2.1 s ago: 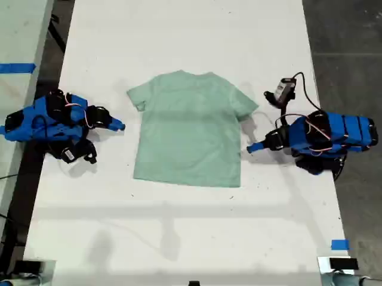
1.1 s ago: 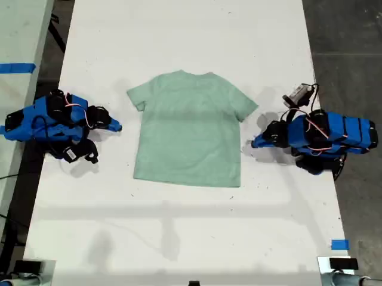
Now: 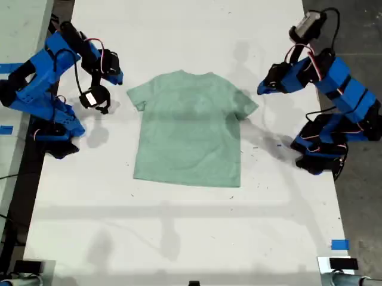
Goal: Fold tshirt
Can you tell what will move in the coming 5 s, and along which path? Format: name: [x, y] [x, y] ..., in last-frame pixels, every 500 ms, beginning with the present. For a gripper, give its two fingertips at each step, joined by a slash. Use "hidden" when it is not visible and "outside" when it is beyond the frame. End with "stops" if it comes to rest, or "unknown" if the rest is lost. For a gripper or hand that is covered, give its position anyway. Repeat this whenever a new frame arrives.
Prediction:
mint green t-shirt: [190, 128] [190, 128] [190, 128] [191, 129] [194, 130] [193, 130] [189, 131] [188, 131] [188, 131] [187, 130] [182, 126]
left gripper: [121, 83]/[119, 84] [120, 75]/[118, 76] [121, 76]/[118, 77] [121, 78]/[119, 79] [121, 80]/[119, 81] [120, 81]/[118, 82] [120, 82]/[118, 83] [127, 82]/[119, 83] [148, 82]/[123, 81] [152, 86]/[129, 84] [145, 82]/[132, 81]
right gripper: [258, 92]/[260, 94] [244, 82]/[266, 88] [241, 96]/[264, 102] [246, 105]/[260, 109] [248, 104]/[250, 106] [229, 96]/[232, 97] [201, 99]/[205, 101] [195, 96]/[218, 100] [223, 100]/[241, 104] [227, 102]/[243, 106] [231, 105]/[246, 108]

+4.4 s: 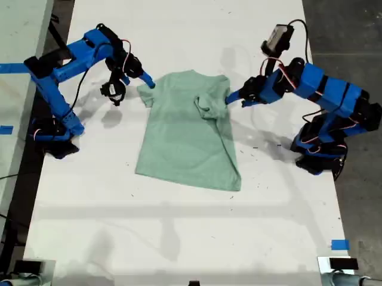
mint green t-shirt: [188, 131] [183, 127] [178, 123] [178, 124] [179, 126] [180, 127] [180, 127] [180, 127] [184, 126] [190, 130] [182, 127]
left gripper: [153, 86]/[128, 84] [146, 82]/[132, 82] [139, 78]/[135, 80] [158, 86]/[151, 85] [184, 97]/[170, 93] [168, 111]/[152, 107] [143, 126]/[124, 122] [141, 130]/[124, 126] [141, 132]/[123, 127] [141, 133]/[123, 127] [146, 133]/[128, 128]
right gripper: [226, 102]/[242, 105] [230, 104]/[245, 108] [234, 107]/[248, 110] [235, 109]/[249, 112] [235, 112]/[248, 115] [231, 126]/[247, 127] [225, 144]/[245, 142] [215, 154]/[236, 151] [224, 156]/[231, 155] [228, 159]/[231, 158] [199, 145]/[202, 147]

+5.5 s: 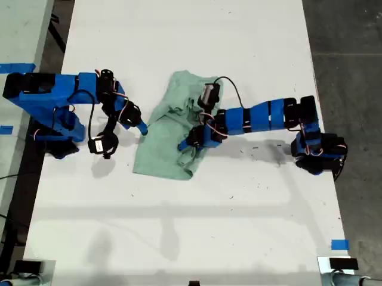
left gripper: [146, 133]/[128, 128] [146, 136]/[128, 130] [152, 139]/[133, 134] [146, 142]/[136, 140] [144, 133]/[139, 133] [152, 132]/[148, 132] [166, 137]/[158, 134] [156, 138]/[141, 134] [143, 138]/[123, 135] [152, 140]/[132, 136] [159, 143]/[141, 138]
right gripper: [178, 148]/[196, 149] [181, 142]/[208, 142] [203, 138]/[230, 140] [207, 138]/[233, 141] [211, 137]/[235, 141] [214, 138]/[237, 142] [216, 140]/[239, 144] [228, 143]/[250, 148] [231, 148]/[252, 152] [211, 154]/[234, 155] [193, 159]/[215, 158]

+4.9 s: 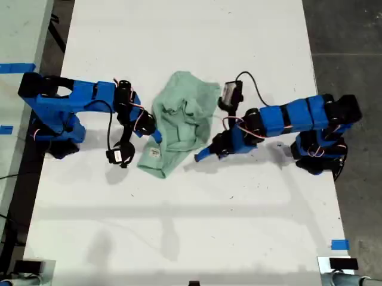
mint green t-shirt: [180, 123] [181, 123] [181, 122] [184, 125] [188, 130] [193, 135] [195, 134] stops
left gripper: [159, 142]/[140, 136] [160, 146]/[145, 143] [160, 150]/[151, 149] [165, 145]/[159, 146] [173, 136]/[168, 136] [182, 126]/[178, 127] [181, 111]/[174, 110] [178, 94]/[165, 90] [151, 112]/[145, 110] [122, 133]/[120, 135] [124, 122]/[122, 125]
right gripper: [195, 159]/[219, 157] [183, 160]/[199, 160] [170, 162]/[179, 163] [176, 157]/[180, 158] [193, 146]/[197, 148] [210, 136]/[213, 138] [214, 127]/[224, 127] [214, 119]/[235, 117] [241, 128]/[257, 130] [248, 145]/[256, 148] [248, 150]/[250, 152]

